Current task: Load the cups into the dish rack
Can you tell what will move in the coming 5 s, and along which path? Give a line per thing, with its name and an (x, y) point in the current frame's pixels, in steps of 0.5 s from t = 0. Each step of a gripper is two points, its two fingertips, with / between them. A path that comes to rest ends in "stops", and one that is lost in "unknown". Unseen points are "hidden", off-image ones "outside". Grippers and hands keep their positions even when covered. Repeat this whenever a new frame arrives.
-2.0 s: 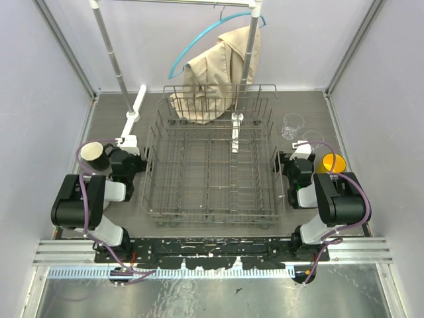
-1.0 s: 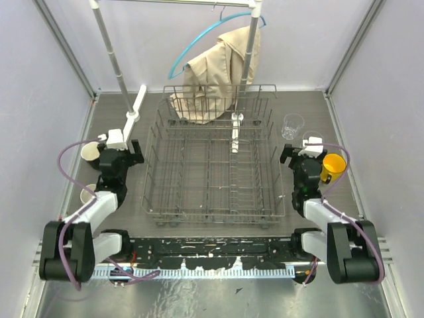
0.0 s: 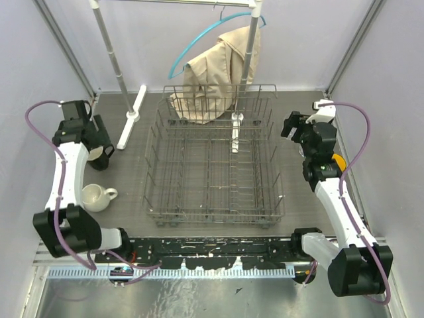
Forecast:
black mug: (97, 156) (97, 156) (97, 156) (96, 155) (94, 157) (93, 158) (101, 146) (114, 125) (135, 117) (168, 124) (175, 123)
robot's left gripper: (82, 148)/(103, 141) (89, 156)/(102, 152) (94, 157)/(103, 155) (95, 156)/(103, 154) (97, 156)/(103, 155) (101, 157)/(102, 156) (100, 137)/(101, 137) (117, 120)/(118, 119) (130, 102)/(130, 101) (165, 118)/(165, 117) (172, 114)/(172, 113)
robot's right gripper: (286, 120)/(308, 123) (280, 121)/(301, 123) (279, 122)/(300, 124) (277, 123)/(298, 124) (276, 123)/(297, 125) (276, 122)/(296, 124) (260, 114)/(281, 112) (227, 119)/(242, 114) (213, 123)/(217, 125) (195, 120)/(196, 125) (194, 115)/(193, 120)

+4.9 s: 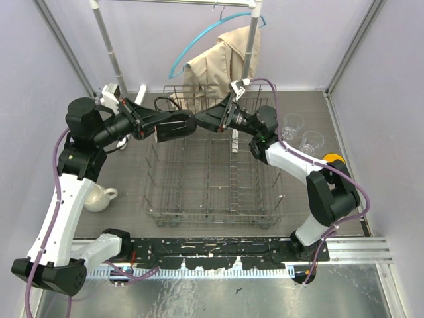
black mug: (175, 124) (174, 120) (172, 116) (170, 113) (174, 115) (176, 115) (177, 114) (178, 114) (179, 115) (193, 114) (207, 117)
robot's left gripper: (171, 116)/(171, 115) (172, 109)/(172, 108) (163, 106)/(163, 105) (165, 104)/(165, 103) (169, 107)/(169, 106) (171, 106)/(171, 105) (173, 105)/(173, 104) (173, 105)/(173, 104) (173, 108)/(173, 107) (172, 115)/(173, 106) (168, 126)/(171, 118)
robot's right gripper: (193, 116)/(192, 121) (196, 112)/(193, 118) (204, 106)/(198, 112) (200, 108)/(195, 112) (189, 108)/(184, 113) (183, 111)/(179, 116) (178, 113)/(174, 119) (176, 113)/(173, 118) (178, 114)/(175, 119) (186, 113)/(184, 119) (206, 112)/(209, 116)

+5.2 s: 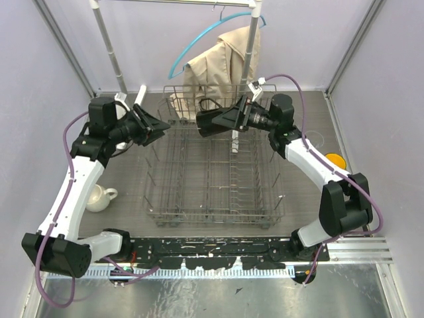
black mug: (215, 121) (231, 121) (246, 125) (254, 131) (256, 134) (254, 138) (252, 143) (248, 146) stops
robot's left gripper: (164, 133)/(169, 126) (159, 147)/(166, 141) (159, 147)/(166, 142) (160, 140)/(166, 135) (161, 138)/(167, 133) (161, 137)/(167, 133) (160, 137)/(166, 133) (158, 137)/(165, 133) (156, 137)/(163, 132) (154, 138)/(161, 133) (139, 145)/(147, 139)
robot's right gripper: (213, 120)/(220, 123) (230, 121)/(242, 123) (242, 126)/(259, 124) (252, 134)/(271, 130) (250, 137)/(269, 132) (250, 141)/(269, 135) (245, 146)/(263, 140) (242, 150)/(260, 142) (242, 149)/(260, 142) (243, 142)/(263, 133) (242, 120)/(265, 114)

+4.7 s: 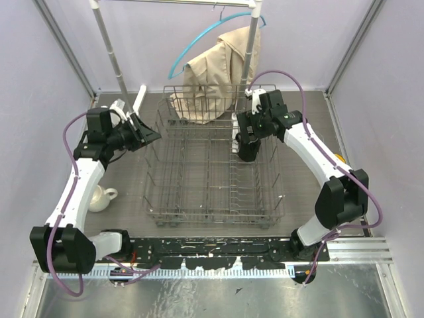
round cream mug: (96, 197) (96, 197) (96, 197) (96, 197) (96, 197) (96, 196) (95, 194) (95, 189) (85, 166) (86, 132) (109, 111)
robot's left gripper: (151, 141)/(159, 136) (125, 153)/(135, 147) (90, 164)/(104, 159) (95, 181)/(108, 178) (94, 189)/(106, 185) (97, 192)/(109, 189) (103, 190)/(107, 189) (108, 189)/(108, 189) (93, 162)/(93, 162) (93, 125)/(93, 125) (118, 102)/(118, 102)
robot's right gripper: (243, 137)/(264, 130) (231, 125)/(254, 117) (226, 137)/(246, 130) (225, 141)/(245, 133) (226, 145)/(245, 137) (225, 144)/(244, 137) (225, 145)/(243, 138) (225, 146)/(243, 139) (222, 143)/(240, 136) (213, 141)/(229, 136) (201, 135)/(213, 137)

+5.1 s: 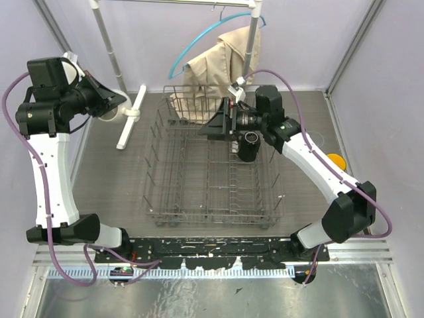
round cream mug: (115, 107) (166, 113) (175, 111) (181, 112) (179, 112) (178, 112) (179, 112) (179, 111) (184, 113) (203, 110) (211, 121)
robot's left gripper: (124, 99)/(124, 99) (174, 110)/(174, 110) (183, 110)/(183, 110) (187, 113)/(187, 113) (186, 114)/(186, 114) (186, 116)/(186, 116) (186, 115)/(186, 115) (184, 115)/(188, 115) (183, 119)/(191, 120) (179, 126)/(188, 127) (178, 129)/(187, 130)
robot's right gripper: (199, 133)/(207, 138) (189, 127)/(189, 142) (186, 126)/(184, 136) (181, 127)/(179, 135) (181, 126)/(179, 133) (180, 127)/(179, 132) (180, 126)/(179, 130) (180, 125)/(179, 129) (185, 126)/(184, 129) (199, 122)/(199, 125) (209, 137)/(211, 138)

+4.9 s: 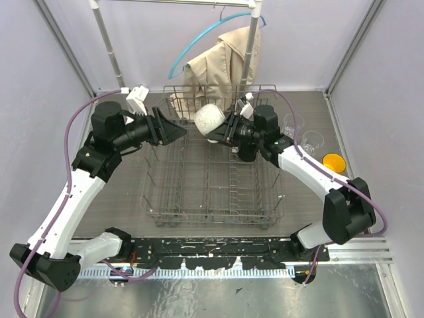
round cream mug: (210, 121) (221, 123) (214, 127) (213, 133) (212, 136) (211, 139) (212, 140) stops
robot's left gripper: (178, 129)/(187, 130) (180, 131)/(188, 131) (167, 129)/(177, 128) (166, 131)/(176, 130) (165, 132)/(176, 131) (165, 134)/(175, 132) (165, 134)/(175, 132) (165, 134)/(175, 132) (165, 133)/(175, 130) (165, 139)/(182, 136) (178, 138)/(196, 136)
robot's right gripper: (207, 135)/(209, 137) (218, 139)/(222, 139) (215, 142)/(218, 141) (215, 148)/(218, 147) (211, 149)/(215, 148) (214, 151)/(218, 150) (214, 155)/(217, 153) (215, 160)/(225, 157) (217, 154)/(228, 150) (226, 128)/(239, 127) (281, 108)/(291, 111)

